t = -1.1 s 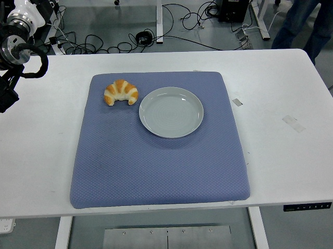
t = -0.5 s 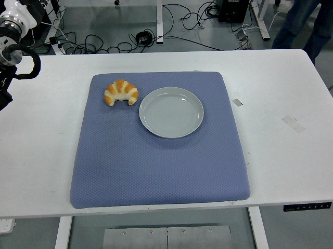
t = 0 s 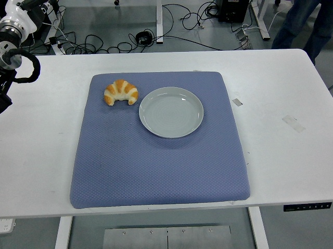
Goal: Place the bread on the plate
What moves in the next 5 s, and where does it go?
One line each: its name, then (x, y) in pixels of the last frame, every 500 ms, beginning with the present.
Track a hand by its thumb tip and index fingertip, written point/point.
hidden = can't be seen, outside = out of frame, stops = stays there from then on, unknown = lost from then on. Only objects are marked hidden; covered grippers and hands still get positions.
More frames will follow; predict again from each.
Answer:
croissant bread: (121, 92) (121, 92) (121, 92) (121, 92) (121, 92) (121, 92) (121, 92) (121, 92) (121, 92) (120, 90) (121, 79)
white and black five-fingered robot hand: outside outside (65, 2)/(56, 0) (93, 30)/(78, 3) (94, 85)/(93, 47) (99, 99)/(106, 63) (111, 105)/(117, 71) (112, 103)/(117, 68) (119, 101)/(124, 68) (122, 99)/(126, 76) (122, 84)/(126, 67)

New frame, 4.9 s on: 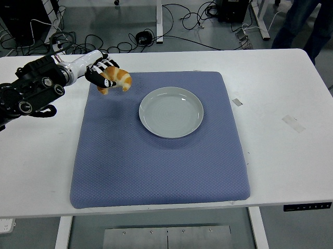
croissant bread: (114, 79) (151, 80) (164, 94) (169, 104) (165, 105) (168, 106) (168, 102) (168, 100) (172, 104) stops
white and black five-fingered robot hand: (116, 84)/(119, 67) (153, 84)/(156, 67) (166, 99)/(171, 82) (171, 109)/(177, 92) (167, 109)/(173, 93) (170, 110)/(175, 94) (169, 107)/(175, 90) (169, 104)/(174, 79) (162, 68)/(161, 29) (121, 13)/(106, 0) (98, 0)/(85, 0)

